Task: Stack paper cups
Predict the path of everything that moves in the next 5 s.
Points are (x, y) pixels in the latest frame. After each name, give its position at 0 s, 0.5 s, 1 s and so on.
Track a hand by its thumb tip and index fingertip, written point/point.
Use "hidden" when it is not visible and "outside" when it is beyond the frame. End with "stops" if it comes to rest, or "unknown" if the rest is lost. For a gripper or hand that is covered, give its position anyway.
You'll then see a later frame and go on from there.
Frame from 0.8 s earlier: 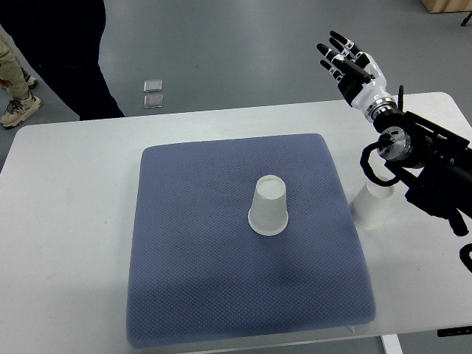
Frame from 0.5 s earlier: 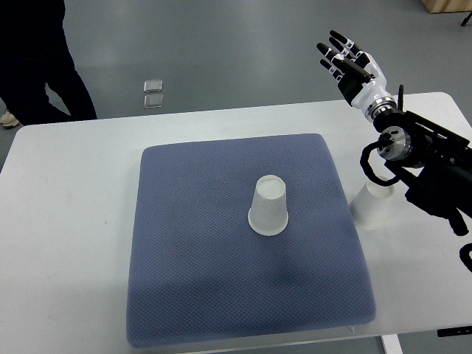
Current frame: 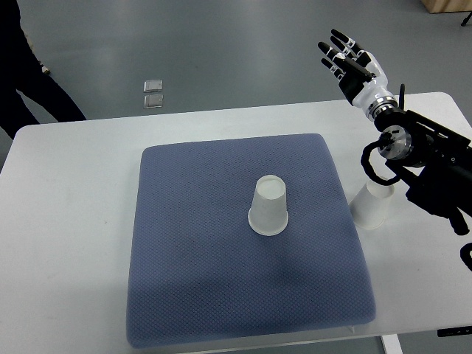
white paper cup: (372, 204) (372, 204) (372, 204) (372, 204) (372, 204) (372, 204) (373, 204) (376, 203) (374, 190) (348, 156) (309, 141)
five-fingered robot hand: (335, 58)/(319, 44) (350, 39)/(333, 24) (371, 99)/(350, 77) (396, 164)/(367, 138) (398, 192)/(366, 171) (390, 205)/(360, 186) (385, 213)/(357, 194) (382, 211)/(360, 196) (379, 197)/(359, 183) (355, 163)/(332, 149) (318, 147)/(292, 134)

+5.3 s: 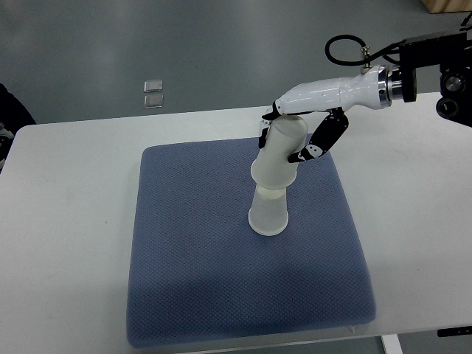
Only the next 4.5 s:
white paper cup: (279, 153) (278, 167) (277, 174) (277, 179) (271, 189) (269, 199) stops
five-fingered robot hand: (288, 159)/(260, 147) (288, 174)/(261, 162) (292, 183)/(262, 168) (297, 190)/(263, 172) (299, 185)/(263, 168) (298, 166)/(262, 149) (295, 61)/(294, 29) (334, 23)/(319, 9) (342, 32)/(323, 21) (340, 48)/(324, 34)

